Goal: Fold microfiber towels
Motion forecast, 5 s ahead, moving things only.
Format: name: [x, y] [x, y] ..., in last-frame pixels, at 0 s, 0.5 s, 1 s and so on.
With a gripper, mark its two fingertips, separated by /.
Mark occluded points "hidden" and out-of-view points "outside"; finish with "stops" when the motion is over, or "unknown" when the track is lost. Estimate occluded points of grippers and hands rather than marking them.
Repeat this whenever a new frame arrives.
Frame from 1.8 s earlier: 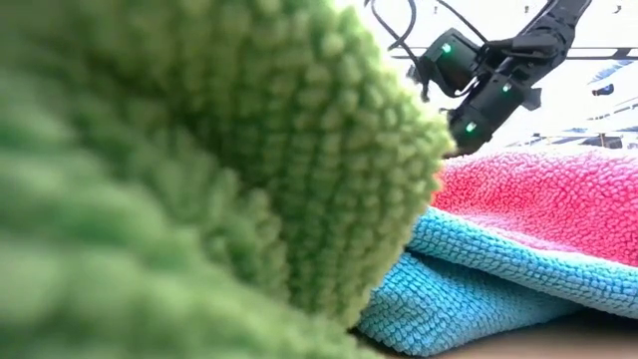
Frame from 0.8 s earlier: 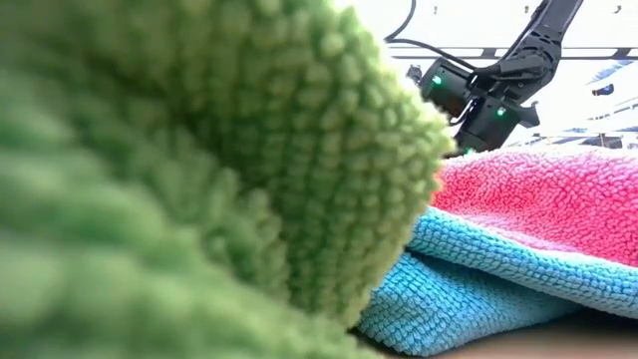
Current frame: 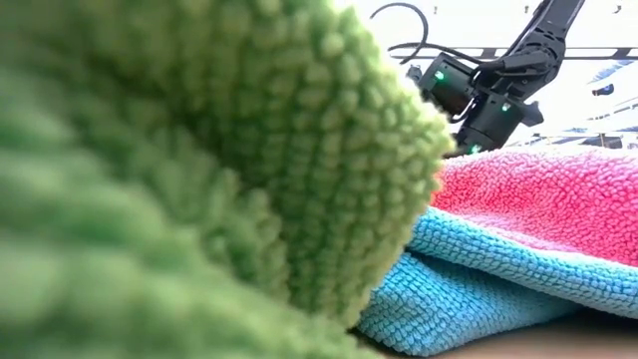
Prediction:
robot's left gripper: [385, 193]/[380, 202] [398, 182]/[395, 189] [385, 163]/[383, 166] [359, 193]/[356, 196] [387, 190]/[387, 194] [356, 185]/[354, 187] [381, 207]/[382, 210] [374, 194]/[373, 197] [364, 186]/[361, 188] [387, 184]/[379, 186] [384, 201]/[378, 204]
robot's right gripper: [413, 238]/[411, 233] [410, 230]/[409, 226] [411, 222]/[410, 218] [409, 220]/[408, 217] [410, 221]/[410, 218] [408, 220]/[408, 216] [408, 220]/[408, 217] [408, 220]/[408, 216] [424, 224]/[422, 220] stops

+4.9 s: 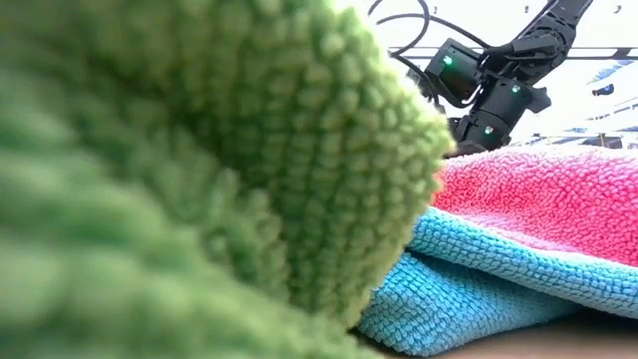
robot's left gripper: [385, 201]/[377, 204] [381, 199]/[381, 199] [400, 176]/[400, 176] [410, 195]/[410, 195] [419, 189]/[419, 189] [417, 214]/[416, 215] [413, 217]/[413, 220] [409, 215]/[411, 225] [403, 203]/[406, 214] [396, 208]/[399, 221] [396, 208]/[399, 221]
robot's right gripper: [423, 224]/[419, 223] [423, 240]/[418, 238] [415, 234]/[410, 233] [423, 239]/[418, 238] [415, 234]/[410, 232] [422, 238]/[416, 236] [436, 208]/[430, 209] [436, 203]/[429, 204] [418, 181]/[410, 184] [409, 181]/[398, 184] [403, 204]/[389, 204]

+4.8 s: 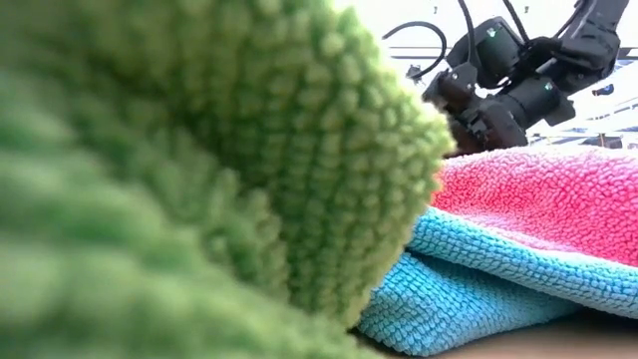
robot's left gripper: [396, 207]/[399, 221] [395, 209]/[398, 222] [397, 184]/[401, 194] [351, 199]/[351, 201] [357, 207]/[361, 211] [371, 198]/[376, 202] [378, 197]/[382, 196] [386, 190]/[394, 187] [385, 191]/[393, 189] [389, 188]/[398, 185] [391, 186]/[396, 186]
robot's right gripper: [408, 189]/[395, 192] [397, 207]/[385, 205] [406, 218]/[393, 217] [407, 224]/[396, 221] [403, 188]/[393, 189] [398, 215]/[397, 209] [396, 214]/[395, 208] [418, 165]/[413, 169] [539, 125]/[508, 142] [601, 120]/[557, 140] [486, 140]/[466, 141]

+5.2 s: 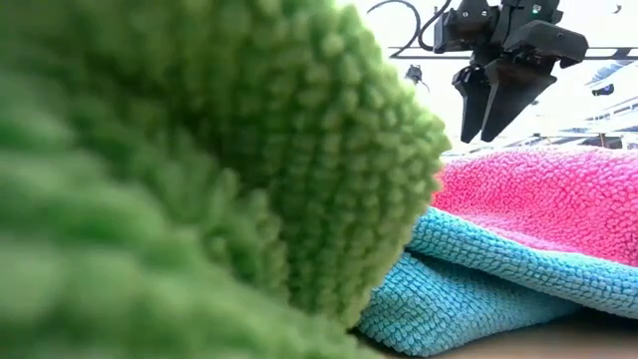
robot's left gripper: [389, 185]/[389, 189] [383, 174]/[383, 180] [357, 174]/[359, 177] [349, 172]/[350, 174] [340, 191]/[341, 192] [321, 201]/[322, 203] [304, 189]/[304, 190] [292, 199]/[290, 200] [274, 213]/[270, 215] [278, 210]/[274, 212] [279, 209]/[275, 212]
robot's right gripper: [486, 141]/[467, 142] [439, 165]/[436, 172] [413, 178]/[426, 193] [407, 165]/[418, 185] [409, 181]/[424, 200] [395, 198]/[412, 213] [405, 228]/[425, 240] [406, 237]/[409, 239] [406, 183]/[408, 185] [495, 59]/[496, 67] outside

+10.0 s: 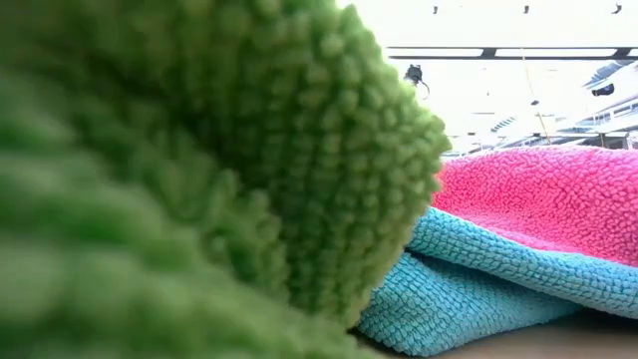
robot's left gripper: [271, 215]/[265, 219] [270, 215]/[265, 220] [270, 216]/[264, 220] [269, 216]/[264, 221] [269, 216]/[263, 221] [262, 221]/[256, 226] [260, 222]/[254, 227] [259, 223]/[253, 228] [256, 225]/[250, 230] [256, 225]/[250, 230] [272, 214]/[265, 220]

